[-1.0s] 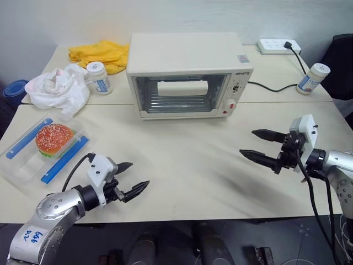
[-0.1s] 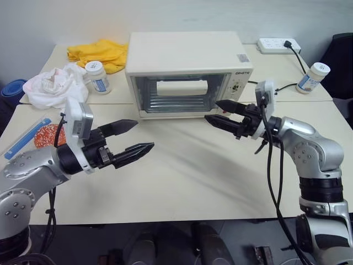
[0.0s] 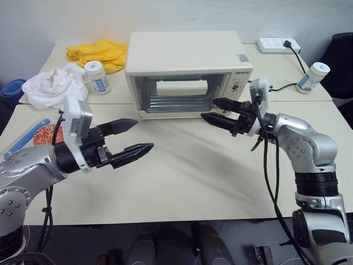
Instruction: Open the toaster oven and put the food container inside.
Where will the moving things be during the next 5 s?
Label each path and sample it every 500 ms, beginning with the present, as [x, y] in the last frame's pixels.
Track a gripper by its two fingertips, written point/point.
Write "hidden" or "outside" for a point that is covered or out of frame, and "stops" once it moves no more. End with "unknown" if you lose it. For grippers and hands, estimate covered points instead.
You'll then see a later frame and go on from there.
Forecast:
glass toaster oven door: [180, 95] [180, 95] [179, 102] [179, 114] [179, 126] [179, 137] stops
clear food container with blue clips: [45, 150] [45, 150] [45, 150] [45, 150] [45, 150] [45, 150] [45, 150] [45, 150] [45, 150] [50, 148] [74, 140]
sesame hamburger: [55, 140] [55, 140] hidden hidden hidden [55, 140] [55, 140] [55, 140] [55, 140] [60, 139] [83, 134]
left gripper: [138, 121]/[154, 145] [136, 118]/[152, 142] [124, 96]/[140, 116] [138, 111]/[149, 125] [152, 126]/[158, 134] [164, 139]/[166, 141] [131, 139]/[138, 145] [35, 159]/[38, 163] [17, 160]/[20, 163] [33, 155]/[35, 159] [49, 143]/[51, 146]
right gripper: [212, 100]/[200, 115] [200, 89]/[189, 103] [197, 102]/[185, 119] [214, 119]/[202, 137] [230, 136]/[219, 156] [248, 140]/[237, 162] [230, 118]/[224, 140] [202, 108]/[202, 131] [199, 107]/[199, 131] [206, 109]/[204, 134] [223, 115]/[220, 139]

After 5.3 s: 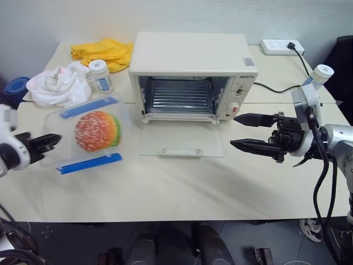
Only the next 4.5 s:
glass toaster oven door: [180, 138] [180, 138] [180, 138] [180, 138] [180, 138] [180, 138] [180, 138] [180, 136] [180, 124] [180, 112]
clear food container with blue clips: [88, 135] [135, 131] [166, 127] [178, 126] [178, 126] [178, 116] [179, 101] [179, 94] stops
sesame hamburger: [98, 131] [145, 129] [175, 126] [187, 125] [187, 125] [187, 114] [188, 97] [189, 89] stops
left gripper: [59, 135]/[61, 138] [105, 122]/[107, 125] [133, 113]/[134, 116] [144, 117]/[145, 120] [156, 140]/[158, 142] [162, 137]/[164, 140] [162, 118]/[164, 120] [150, 112]/[152, 119] [136, 112]/[140, 129] [122, 112]/[127, 139]
right gripper: [233, 119]/[230, 142] [241, 125]/[234, 148] [249, 132]/[238, 153] [240, 138]/[230, 155] [210, 150]/[206, 156] [204, 143]/[202, 146] [213, 125]/[211, 127] [221, 126]/[220, 128] [226, 122]/[225, 124] [231, 117]/[229, 119]

